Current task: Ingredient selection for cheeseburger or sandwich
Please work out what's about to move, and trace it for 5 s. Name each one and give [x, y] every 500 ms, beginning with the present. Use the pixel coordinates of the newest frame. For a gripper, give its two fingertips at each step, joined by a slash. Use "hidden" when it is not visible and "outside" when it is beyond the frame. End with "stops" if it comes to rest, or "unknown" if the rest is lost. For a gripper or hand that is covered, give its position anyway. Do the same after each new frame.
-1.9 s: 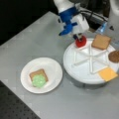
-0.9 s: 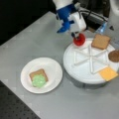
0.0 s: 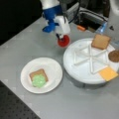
red tomato slice: [64, 41] [51, 49] [39, 63] [35, 72] [35, 73] [35, 72] [35, 72] [35, 71] [36, 72] [37, 74] [37, 76]
robot gripper: [61, 41]/[63, 40] [48, 49]/[50, 48] [36, 62]/[38, 62] [32, 72]/[34, 71] [32, 73]/[34, 72] [31, 72]/[33, 72] [31, 72]/[33, 71] [31, 71]/[33, 70] [32, 72]/[35, 71] [33, 74]/[36, 73] [32, 74]/[37, 74]

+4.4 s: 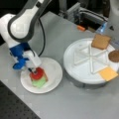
red tomato slice: [37, 74] [37, 76] [38, 78] [38, 80] stops
robot gripper: [34, 73]/[36, 73] [33, 74]/[37, 74] [32, 74]/[37, 74] [30, 74]/[38, 75] [30, 72]/[38, 74] [30, 69]/[38, 74] [32, 69]/[40, 74] [35, 64]/[44, 70] [38, 64]/[48, 70] [40, 62]/[50, 68] [43, 61]/[54, 67]

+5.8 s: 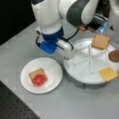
plain brown bread slice: [101, 42] [101, 42] [101, 42] [101, 42] [101, 42] [101, 42] [101, 42] [101, 42] [100, 41] [98, 41] [96, 40]
brown burger patty: [115, 56] [115, 56] [115, 56] [115, 56] [115, 56] [115, 56] [115, 56] [115, 56] [115, 55] [115, 54] [114, 52]
yellow cheese slice: [108, 74] [108, 74] [108, 74] [108, 74] [108, 74] [108, 74] [108, 74] [108, 74] [108, 74] [110, 72] [112, 71]
robot gripper: [55, 55]/[67, 61] [64, 52]/[77, 59] [71, 51]/[84, 58] [76, 52]/[90, 59] [79, 53]/[93, 60] [81, 54]/[95, 61] [82, 54]/[96, 62] [83, 55]/[96, 63] [82, 55]/[96, 63] [82, 55]/[96, 63] [81, 56]/[96, 62]

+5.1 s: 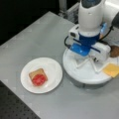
plain brown bread slice: [96, 40] [95, 40] [95, 40] [93, 39] hidden hidden hidden hidden hidden hidden hidden
brown burger patty: [114, 51] [114, 51] [114, 51] [112, 49] [111, 48] [111, 47] [110, 47] [110, 47] hidden hidden hidden
yellow cheese slice: [112, 70] [112, 70] [112, 70] [113, 68] [114, 67] [115, 66] stops
robot gripper: [81, 56]/[96, 62] [80, 56]/[95, 62] [80, 56]/[95, 62] [80, 56]/[95, 62] [79, 57]/[95, 62] [79, 57]/[96, 62] [80, 58]/[97, 62] [84, 60]/[101, 64] [89, 62]/[105, 66] [88, 62]/[105, 66] [88, 62]/[104, 66]

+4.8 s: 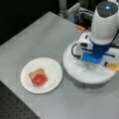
yellow cheese slice: [114, 65] [114, 65] [112, 70] [110, 72] [109, 73] stops
robot gripper: [88, 62]/[104, 66] [87, 62]/[104, 66] [87, 61]/[103, 65] [86, 59]/[103, 63] [85, 58]/[102, 62] [86, 57]/[102, 61] [87, 56]/[104, 61] [86, 57]/[102, 62] [83, 57]/[99, 63] [82, 56]/[97, 62] [82, 55]/[96, 62]

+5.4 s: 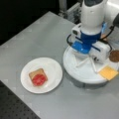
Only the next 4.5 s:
plain brown bread slice: [99, 41] [97, 40] hidden hidden hidden hidden hidden hidden hidden [73, 45]
brown burger patty: [115, 56] [115, 54] [113, 51] [110, 47] [108, 45] [107, 44] hidden hidden hidden hidden
yellow cheese slice: [109, 73] [110, 72] [112, 69] [114, 65] [115, 62] [115, 59] [114, 56] [113, 53] [113, 52] [112, 51]
robot gripper: [81, 54]/[95, 61] [81, 53]/[94, 61] [79, 55]/[94, 60] [78, 58]/[95, 59] [78, 59]/[95, 59] [78, 61]/[95, 58] [79, 63]/[95, 58] [79, 65]/[94, 57] [80, 65]/[94, 56] [81, 67]/[94, 56]

